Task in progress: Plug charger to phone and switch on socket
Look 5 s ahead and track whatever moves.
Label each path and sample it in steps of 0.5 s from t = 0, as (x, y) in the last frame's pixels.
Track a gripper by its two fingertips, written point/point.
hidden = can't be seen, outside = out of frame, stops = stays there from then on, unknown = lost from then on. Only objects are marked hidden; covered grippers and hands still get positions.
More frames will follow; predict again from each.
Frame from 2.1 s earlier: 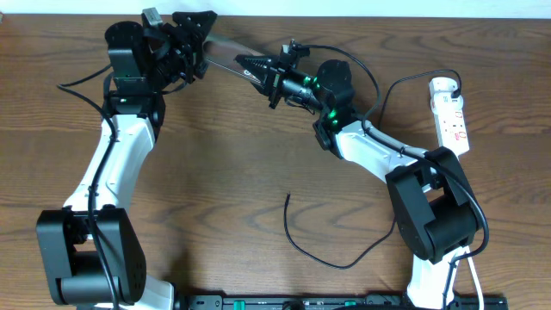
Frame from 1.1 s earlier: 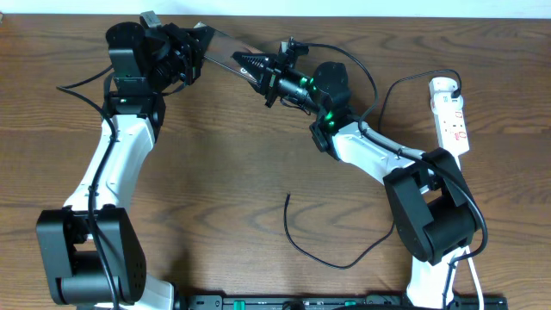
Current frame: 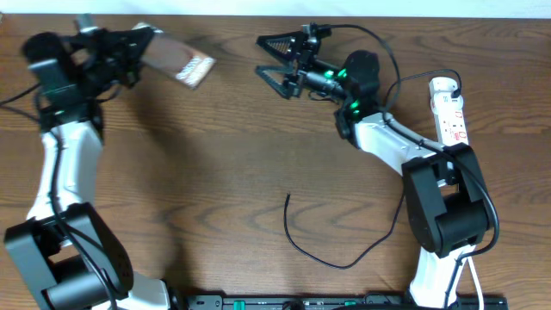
Galaxy smartphone: (173, 56) (159, 83) stops
robot's left gripper: (149, 33)/(149, 31) (151, 51)/(151, 50) stops
robot's right gripper: (261, 45)/(259, 70) (266, 112)/(286, 137) (276, 161)/(314, 169) (277, 184)/(310, 189) (276, 198)/(300, 202) (279, 210)/(290, 212) (277, 212)/(288, 213) (277, 208)/(288, 210) (282, 204)/(291, 206) (285, 206)/(290, 207) (288, 207)/(288, 207)

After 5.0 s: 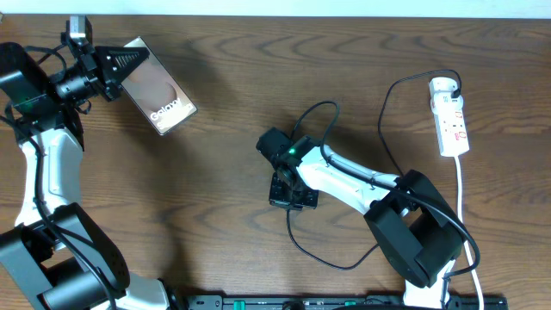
Galaxy smartphone: (156, 85) (156, 85) (162, 86) (187, 88) (197, 92) (202, 99) stops
black charger cable: (399, 188) (397, 179) (373, 162) (362, 182) stops
robot's left gripper: (148, 53)/(148, 53) (148, 53)/(148, 52) (148, 53)/(148, 53) (192, 56)/(192, 55) (197, 57)/(197, 57) (204, 67)/(204, 67) stops
robot's right gripper: (288, 207)/(288, 207) (292, 178)/(292, 178) (264, 109)/(264, 109) (231, 168)/(231, 168) (228, 164)/(228, 164) (227, 161)/(227, 161) (227, 160)/(227, 160) (228, 157)/(228, 157) stops

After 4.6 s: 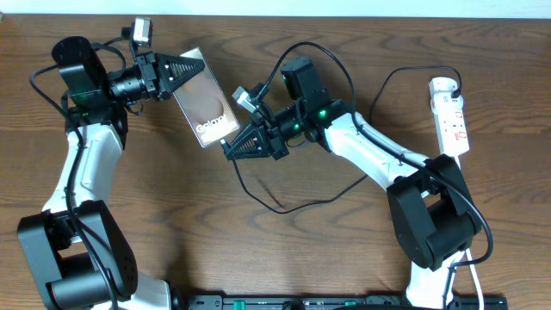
Galaxy smartphone: (203, 97) (203, 97) (203, 97) (203, 97) (203, 97) (202, 97) (202, 97) (204, 92) (207, 88) (211, 83) (212, 82)
robot's left gripper: (203, 65)/(203, 64) (203, 65)/(203, 64) (203, 65)/(203, 65) (204, 66)/(204, 65) (203, 65)/(203, 65) (203, 65)/(203, 65) (202, 65)/(202, 65) (206, 62)/(206, 62) (206, 57)/(206, 57) (206, 52)/(206, 52) (210, 48)/(210, 48)
robot's right gripper: (228, 155)/(228, 155) (227, 154)/(227, 154) (227, 155)/(227, 155) (228, 155)/(228, 155) (227, 154)/(227, 154) (227, 153)/(227, 153) (225, 151)/(225, 151) (225, 148)/(225, 148) (229, 140)/(229, 140) (231, 132)/(231, 132) (234, 126)/(234, 126)

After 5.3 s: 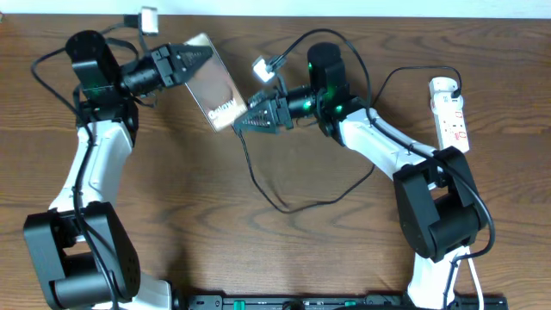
Galaxy smartphone: (213, 83) (203, 92) (187, 120) (174, 159) (175, 182) (182, 199) (182, 200) (186, 198) (196, 195) (200, 192) (200, 192)
black charger cable: (368, 174) (365, 175) (360, 179) (360, 184) (364, 188) (369, 189) (369, 189) (372, 190) (376, 192) stops
robot's left gripper: (212, 50)/(212, 50) (221, 62)/(222, 62) (160, 79)/(160, 79) (161, 146)/(162, 145) (164, 171)/(165, 170) (170, 185)/(171, 184) (169, 187)/(170, 185) (169, 190)/(173, 184) (170, 195)/(177, 183) (171, 186)/(179, 172) (151, 138)/(170, 123)
robot's right gripper: (236, 124)/(236, 114) (240, 116)/(240, 100) (272, 92)/(281, 94) (278, 100)/(298, 103) (278, 101)/(300, 103) (279, 101)/(300, 103) (279, 101)/(300, 103) (279, 101)/(300, 103) (279, 101)/(300, 104) (279, 103)/(300, 105) (315, 88)/(345, 91)

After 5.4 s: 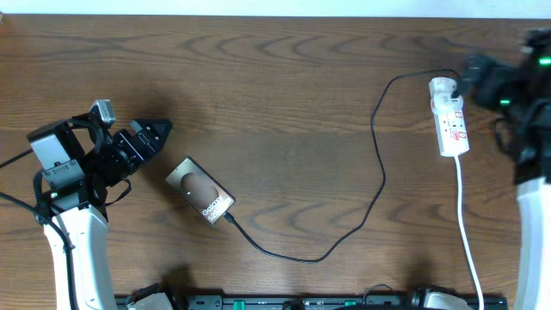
robot's right gripper: (469, 59)/(518, 78) (489, 97)/(516, 106) (438, 108)/(461, 110) (436, 107)/(463, 112) (432, 106)/(459, 111) stops

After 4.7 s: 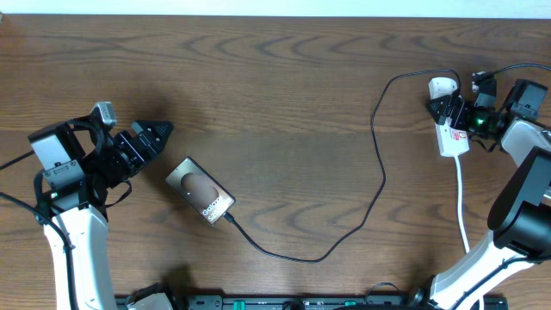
robot's left gripper: (151, 141)/(171, 124) (151, 141)/(171, 124) (152, 142)/(171, 125) (151, 143)/(171, 126) (144, 145)/(166, 127) (144, 145)/(166, 127) (154, 148)/(191, 137) (127, 161)/(167, 151) (132, 183)/(169, 171) (136, 182)/(173, 172) (136, 182)/(173, 172)
robot's right gripper: (426, 107)/(454, 113) (418, 107)/(443, 117) (410, 111)/(432, 123) (430, 101)/(460, 112) (460, 83)/(503, 92) stops

